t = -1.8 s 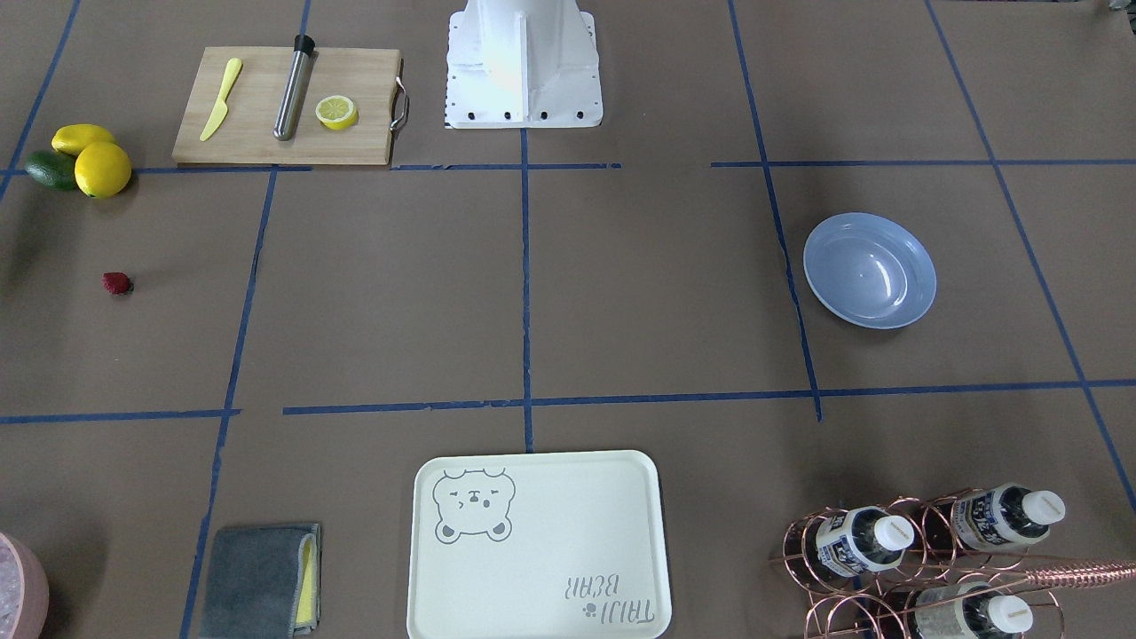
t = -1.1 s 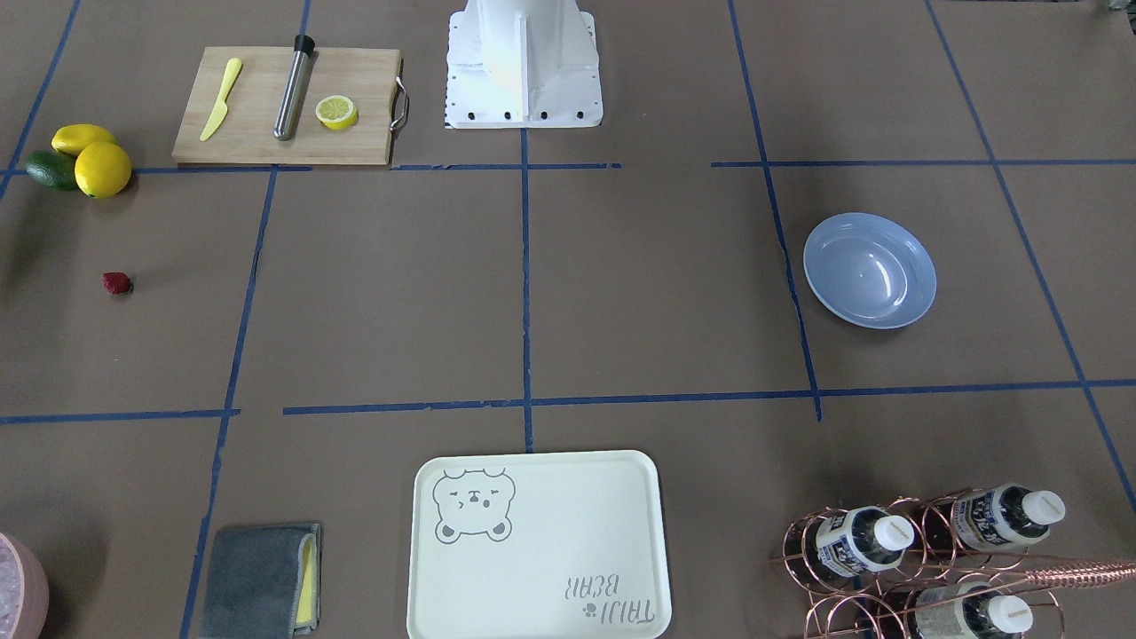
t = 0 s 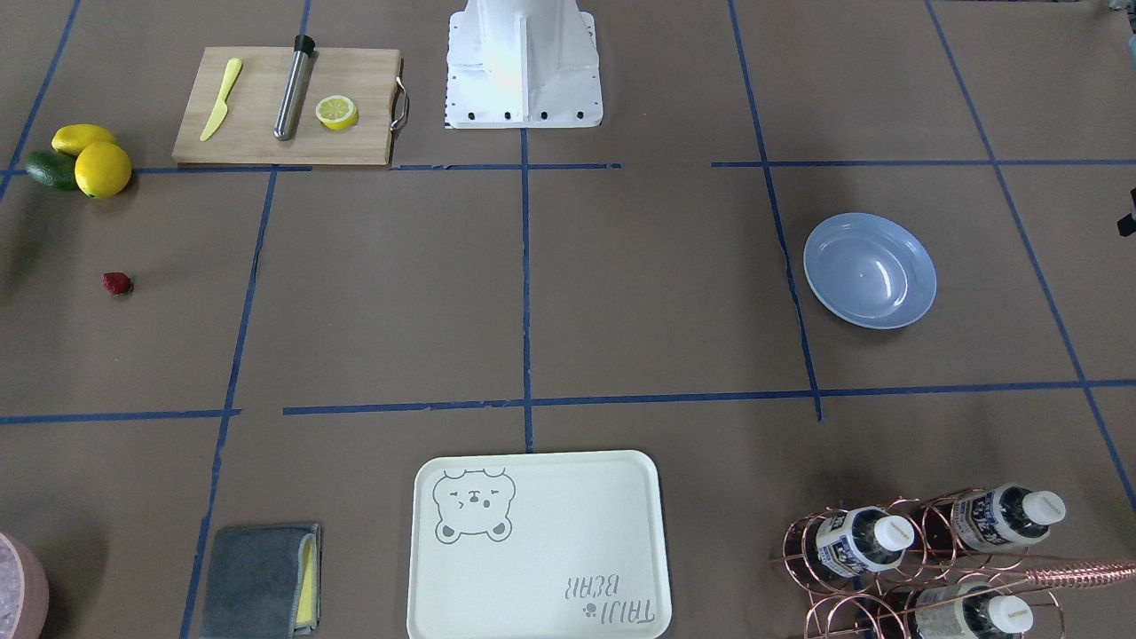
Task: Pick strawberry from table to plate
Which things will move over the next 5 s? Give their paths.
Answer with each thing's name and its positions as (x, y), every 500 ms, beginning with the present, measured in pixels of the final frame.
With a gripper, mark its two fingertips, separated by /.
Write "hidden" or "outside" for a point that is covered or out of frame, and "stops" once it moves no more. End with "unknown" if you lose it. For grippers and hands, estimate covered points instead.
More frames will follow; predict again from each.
blue plate: (870, 270) (870, 270) (870, 270) (865, 269) (856, 269) (847, 268) (723, 262) (651, 260) (595, 258) (538, 256) (523, 258)
robot's left gripper: outside/(1125, 231) (1042, 281)/(984, 259) (960, 279)/(908, 260) (949, 279)/(903, 264) (934, 279)/(908, 271) (896, 276)/(894, 275) (777, 266)/(775, 265) (612, 243)/(609, 242) (584, 252)/(582, 251) (583, 251)/(581, 250) (594, 252)/(581, 251)

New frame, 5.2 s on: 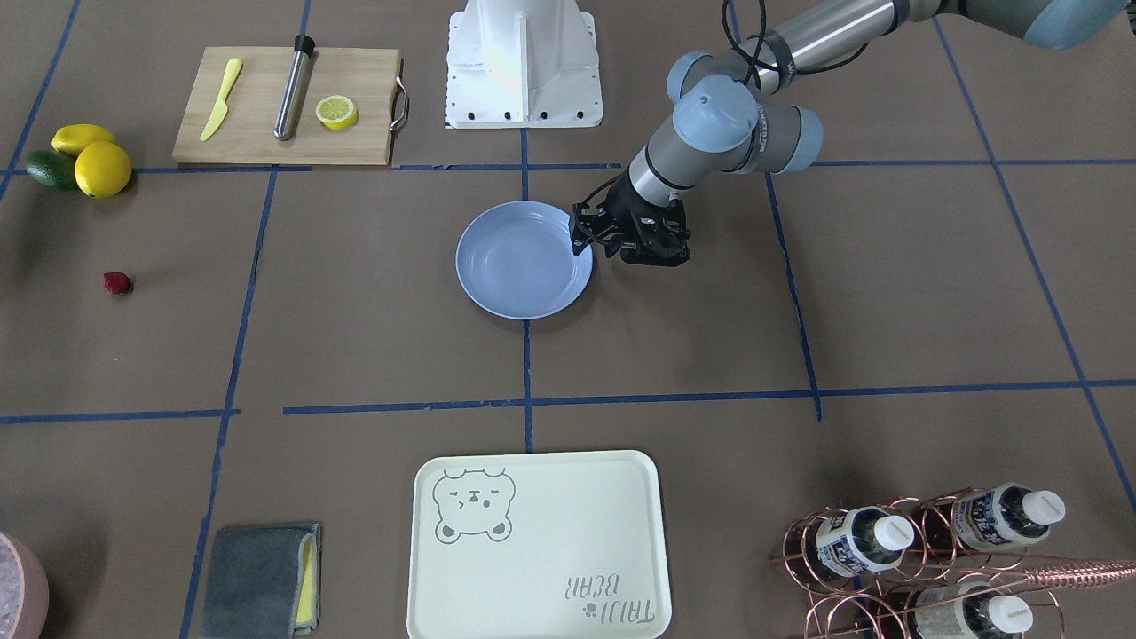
red strawberry: (117, 282) (117, 282) (117, 282) (117, 282) (118, 282) (120, 282) (227, 268) (389, 246) (458, 244) (484, 249) (510, 255)
robot's left gripper: (608, 252)/(576, 249) (629, 236)/(587, 229) (632, 236)/(590, 229) (632, 237)/(590, 229) (633, 238)/(591, 230) (634, 238)/(591, 230) (636, 235)/(592, 227) (652, 237)/(606, 228) stops
robot's right gripper: outside (44, 293)/outside (113, 290)/(49, 295) (130, 286)/(69, 291) (131, 289)/(78, 293) (122, 294)/(101, 296) (213, 278)/(194, 278) (410, 256)/(392, 255) (530, 254)/(511, 252) (535, 267)/(517, 262) (527, 266)/(509, 262)

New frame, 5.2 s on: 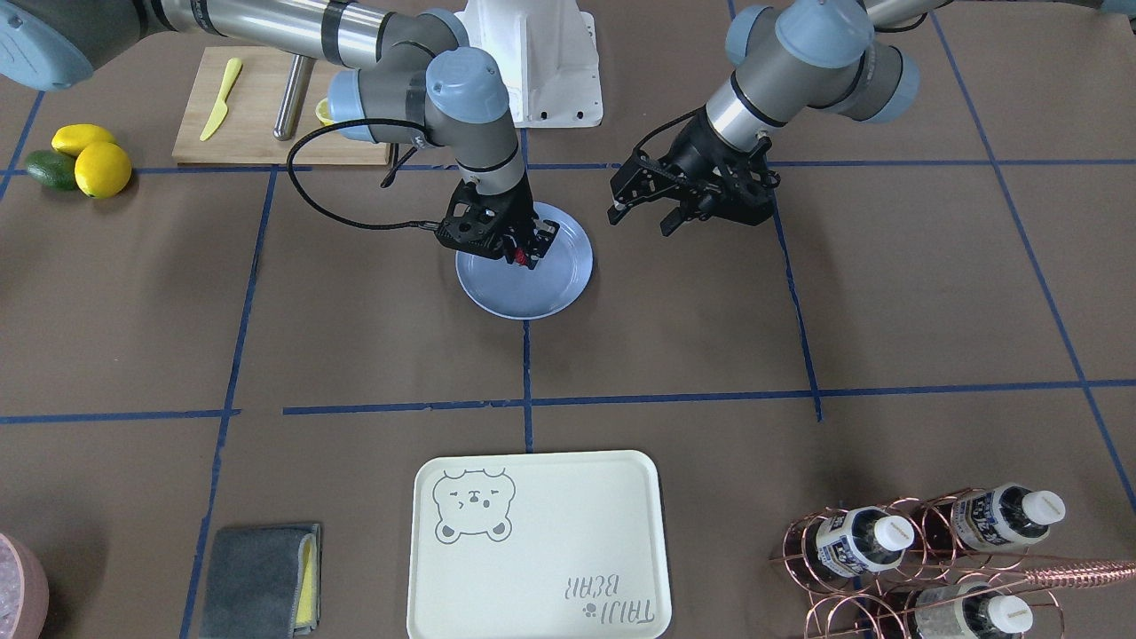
robot's left gripper: (660, 232)/(611, 222) (660, 232)/(610, 221) (660, 232)/(611, 222) (670, 234)/(621, 223) (775, 247)/(724, 233) (973, 259)/(912, 240) outside/(1081, 227) outside outside/(1122, 207) outside outside
robot's right gripper: (527, 266)/(509, 262) (524, 267)/(507, 263) (523, 269)/(498, 261) (528, 263)/(474, 248) (399, 256)/(341, 241) (178, 260)/(109, 252) outside outside outside outside outside

